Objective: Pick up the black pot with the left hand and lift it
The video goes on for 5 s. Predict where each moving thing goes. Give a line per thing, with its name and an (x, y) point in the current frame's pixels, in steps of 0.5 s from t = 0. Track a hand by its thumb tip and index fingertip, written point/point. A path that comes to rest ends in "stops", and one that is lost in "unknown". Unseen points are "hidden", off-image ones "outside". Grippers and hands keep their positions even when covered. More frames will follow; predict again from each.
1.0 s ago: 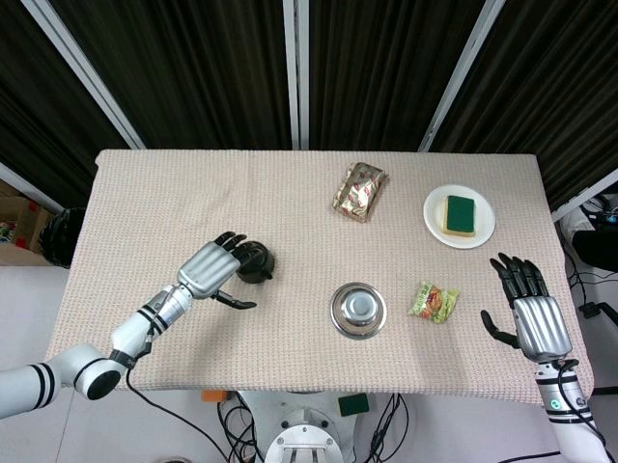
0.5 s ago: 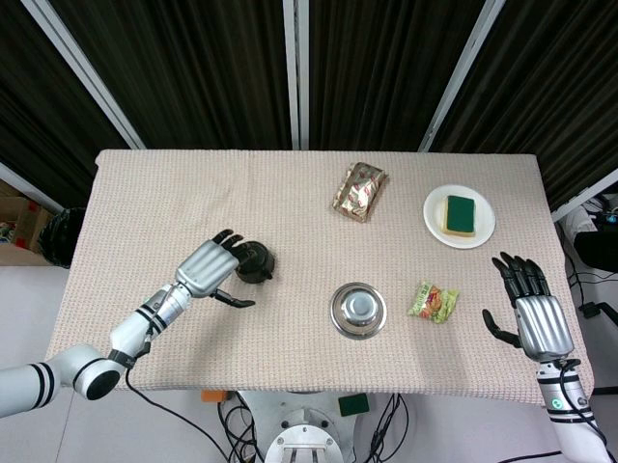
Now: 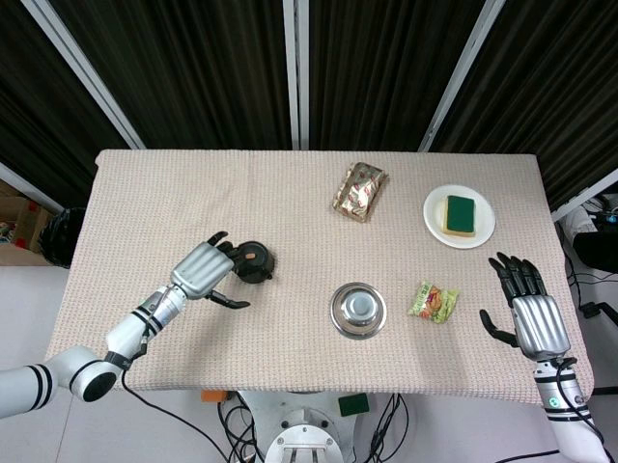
black pot: (255, 262) (255, 262) (254, 262) (247, 263) (240, 269) (236, 276) (229, 284) (225, 273) (221, 264) (216, 263) (214, 258)
left robot hand: (249, 304)/(244, 258) (253, 307)/(245, 261) (251, 308)/(242, 264) (247, 308)/(237, 268) (248, 307)/(236, 269) (253, 304)/(238, 270) (257, 298)/(238, 271) (253, 284)/(232, 260) (251, 267)/(226, 253) (247, 268)/(223, 251) (244, 260)/(219, 243)

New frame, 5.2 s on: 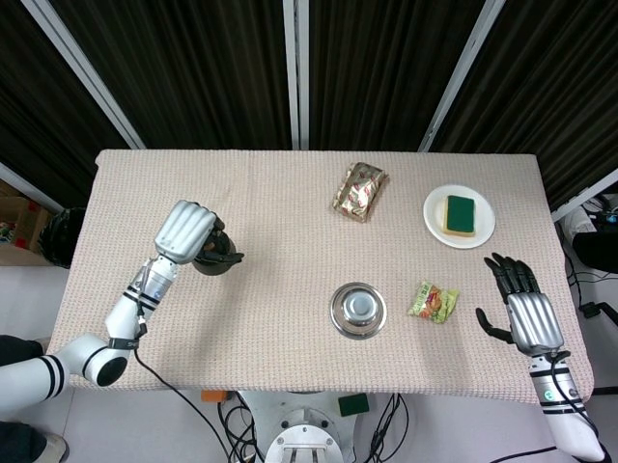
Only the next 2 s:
black pot: (214, 255) (213, 256) (207, 247) (203, 237) (204, 236)
left robot hand: (243, 255)/(216, 239) (242, 244)/(216, 238) (233, 240)/(213, 236) stops

